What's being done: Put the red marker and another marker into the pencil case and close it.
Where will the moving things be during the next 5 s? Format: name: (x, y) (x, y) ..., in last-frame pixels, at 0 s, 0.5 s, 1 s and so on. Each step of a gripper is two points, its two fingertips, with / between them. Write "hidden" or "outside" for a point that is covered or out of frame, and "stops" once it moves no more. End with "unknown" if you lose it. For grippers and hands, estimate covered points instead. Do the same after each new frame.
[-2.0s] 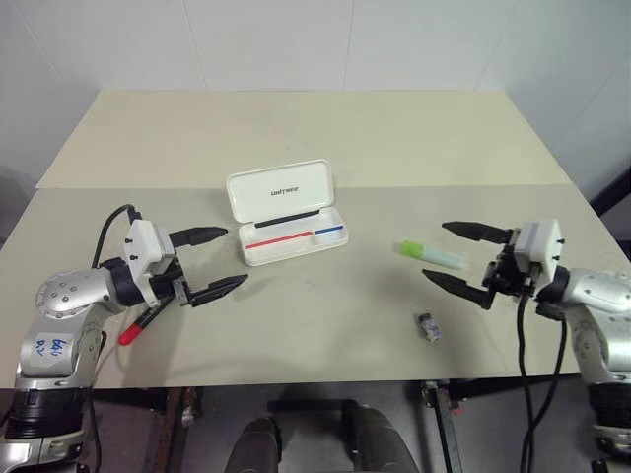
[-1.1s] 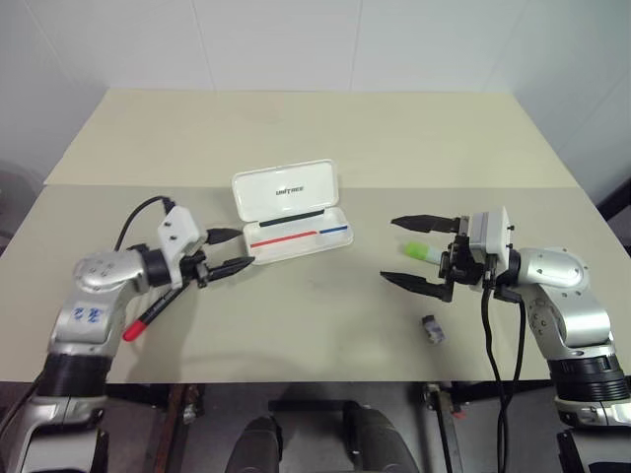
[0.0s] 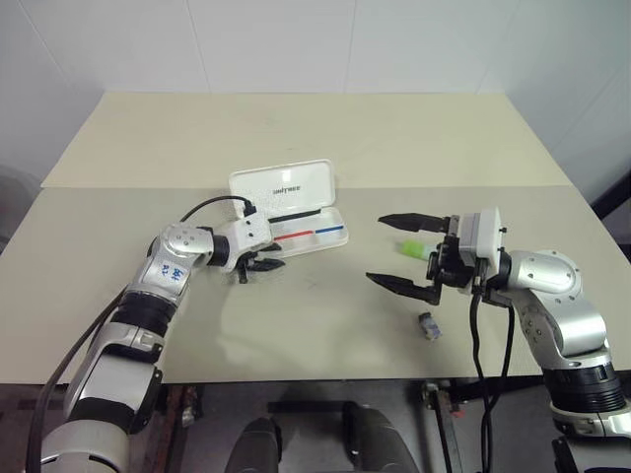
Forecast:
white pencil case: (289, 213) (303, 216) (317, 246) (323, 258) (323, 258) (322, 259) (320, 259) (319, 259) (322, 259) (326, 258) (321, 259)
red and black marker: hidden hidden hidden hidden hidden hidden (172, 321) (172, 325) (178, 323) (183, 318) (232, 273)
left gripper: (282, 248)/(286, 263) (289, 255)/(293, 264) (293, 288)/(295, 297) (302, 301)/(304, 309) (308, 292)/(310, 338) (251, 275)/(270, 315) (195, 259)/(231, 291) (153, 301)/(193, 325) (165, 311)/(193, 327) (187, 311)/(198, 317) (234, 266)/(243, 276)
right gripper: (378, 219)/(366, 274) (385, 214)/(371, 268) (385, 212)/(371, 266) (384, 215)/(370, 269) (381, 215)/(367, 269) (375, 235)/(370, 291) (370, 255)/(374, 313) (366, 256)/(372, 313) (361, 249)/(367, 308) (358, 244)/(362, 304) (359, 243)/(360, 302)

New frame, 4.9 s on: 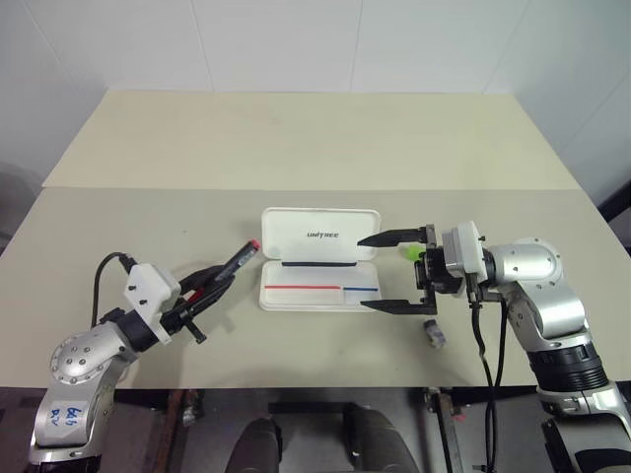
red and black marker: (222, 273) (274, 271) (313, 275) (310, 281) (312, 277) (308, 275) (303, 275) (301, 275) (299, 275) (303, 275) (305, 275)
green-capped highlighter: (439, 259) (443, 261) (441, 261) (441, 261) (443, 261) (437, 259) (431, 254) (426, 245) (422, 236) (363, 264) (318, 291)
left gripper: (224, 266)/(235, 276) (275, 265)/(278, 278) (313, 268)/(314, 282) (322, 245)/(324, 285) (327, 242)/(330, 288) (315, 248)/(317, 299) (290, 250)/(291, 304) (272, 249)/(275, 302) (254, 248)/(259, 301) (230, 263)/(237, 312) (219, 270)/(227, 319)
right gripper: (357, 243)/(360, 303) (366, 242)/(363, 300) (378, 240)/(366, 297) (386, 235)/(371, 292) (410, 223)/(392, 269) (438, 219)/(422, 257) (441, 222)/(430, 254) (429, 223)/(421, 249) (417, 225)/(411, 243) (354, 253)/(352, 274) (308, 281)/(307, 302)

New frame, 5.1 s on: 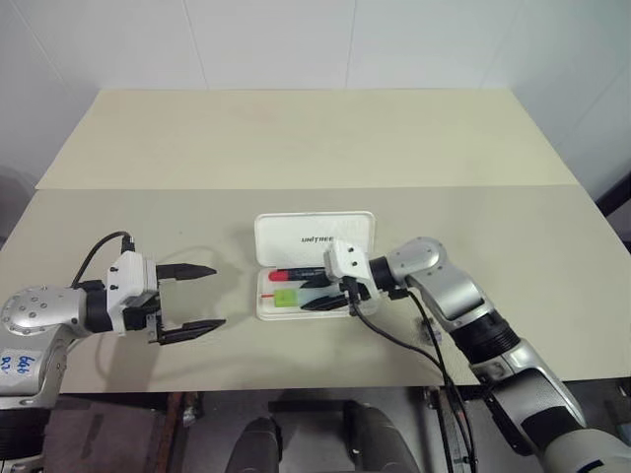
green-capped highlighter: (311, 297) (297, 299) (297, 301) stops
small wrapped eraser: (430, 330) (430, 330) (432, 331) (434, 332) (434, 332) hidden (431, 331) (429, 330) (394, 294) (373, 286) (367, 293)
left gripper: (217, 271)/(226, 320) (217, 269)/(227, 317) (220, 269)/(230, 317) (225, 269)/(234, 317) (258, 267)/(268, 316) (287, 268)/(293, 318) (291, 263)/(296, 312) (286, 261)/(292, 309) (281, 260)/(289, 307) (275, 261)/(284, 309) (268, 259)/(280, 307)
right gripper: (300, 287)/(300, 307) (288, 289)/(289, 309) (284, 274)/(285, 307) (282, 256)/(283, 304) (393, 230)/(370, 264) (445, 290)/(407, 310) (446, 321)/(407, 334) (433, 322)/(418, 324) (392, 285)/(383, 293) (367, 277)/(364, 293) (360, 276)/(360, 304)

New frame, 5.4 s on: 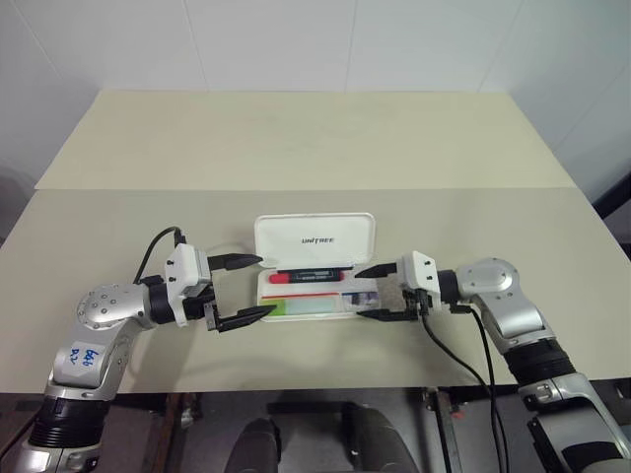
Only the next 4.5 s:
white pencil case: (317, 266) (319, 266) (319, 266) (319, 267) (319, 268) (320, 275) (322, 286) (322, 291) stops
left gripper: (263, 258)/(277, 305) (255, 253)/(270, 298) (249, 257)/(252, 269) (254, 242)/(255, 246) (262, 223)/(264, 227) (271, 234)/(273, 238) (291, 262)/(293, 266) (309, 282)/(311, 286) (318, 280)/(318, 284) (311, 258)/(312, 267)
right gripper: (354, 276)/(356, 312) (384, 247)/(380, 295) (414, 237)/(405, 285) (419, 235)/(408, 283) (418, 235)/(407, 282) (418, 239)/(405, 287) (419, 239)/(403, 287) (423, 245)/(403, 291) (427, 253)/(407, 297) (428, 255)/(408, 299)

